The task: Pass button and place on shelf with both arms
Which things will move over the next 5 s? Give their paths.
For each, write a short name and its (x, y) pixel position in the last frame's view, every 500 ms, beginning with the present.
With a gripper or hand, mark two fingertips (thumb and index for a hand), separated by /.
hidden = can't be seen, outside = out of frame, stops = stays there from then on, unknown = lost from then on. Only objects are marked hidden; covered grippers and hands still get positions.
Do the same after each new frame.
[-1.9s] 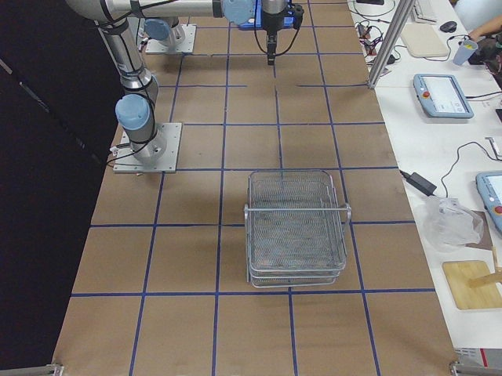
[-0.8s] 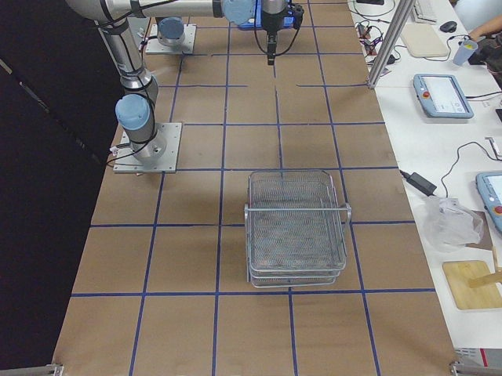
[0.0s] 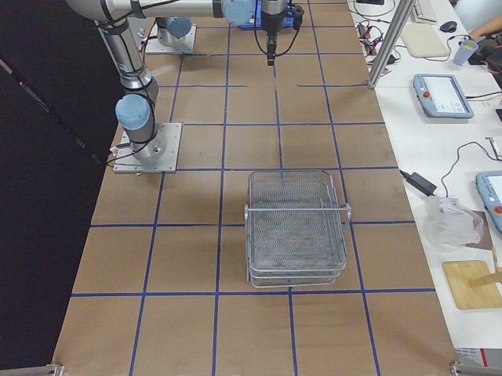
robot's left gripper: (278, 8)/(265, 12) (277, 16)/(264, 19) (274, 18)/(268, 19) (276, 15)/(271, 15) (282, 19)/(276, 19) (287, 28)/(280, 27) (281, 33)/(274, 32) (278, 35)/(270, 35) (276, 36)/(268, 35) (275, 33)/(266, 33) (274, 32)/(265, 31)
robot's right gripper: (271, 50)/(271, 66) (270, 52)/(269, 67) (271, 52)/(270, 67) (273, 44)/(273, 60) (276, 38)/(281, 56) (268, 32)/(282, 49) (263, 31)/(285, 41) (260, 32)/(286, 37) (257, 23)/(283, 26) (254, 23)/(280, 27) (252, 26)/(277, 28)

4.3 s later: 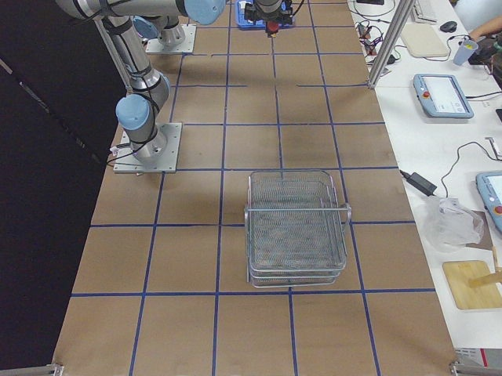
red push button: (271, 28) (270, 27) (269, 26) (268, 24) (266, 23) (266, 22) (266, 25) (268, 44) (279, 97) (291, 155) (291, 166)
human hand: outside outside outside outside outside outside outside (480, 31)/(472, 27) (458, 29)/(449, 25) (432, 27)/(422, 22) (430, 30)/(417, 24)
robot's left gripper: (275, 34)/(267, 34) (274, 32)/(266, 32) (273, 30)/(264, 30) (272, 30)/(263, 30) (271, 29)/(262, 29) (271, 28)/(262, 28) (274, 22)/(257, 23) (271, 17)/(248, 16) (265, 13)/(246, 15) (265, 10)/(249, 13) (265, 9)/(249, 12)
robot's right gripper: (256, 23)/(281, 27) (253, 25)/(278, 28) (252, 25)/(277, 28) (253, 21)/(278, 24) (258, 22)/(274, 24) (260, 22)/(270, 24) (260, 22)/(270, 24) (262, 37)/(271, 39) (275, 107)/(285, 111) (287, 165)/(297, 168) (287, 180)/(297, 184)

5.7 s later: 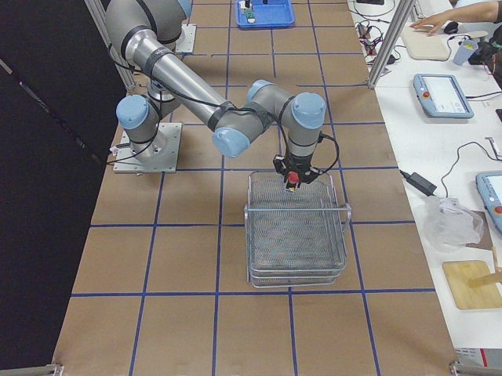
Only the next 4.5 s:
beige tray: (425, 43) (425, 44) (424, 44) (424, 46) (423, 47) (422, 48) (421, 48) (421, 50) stops
human hand: (428, 34)/(411, 27) (434, 37)/(414, 29) (439, 39)/(417, 32) (437, 40)/(423, 34) (436, 39)/(425, 34) (438, 37)/(424, 32) (439, 35)/(422, 31) (437, 35)/(420, 32) stops
robot's right gripper: (282, 178)/(302, 186) (279, 144)/(303, 154) (270, 90)/(291, 102) (265, 59)/(280, 72) (264, 45)/(273, 60) (272, 46)/(274, 62) (275, 48)/(275, 64) stops

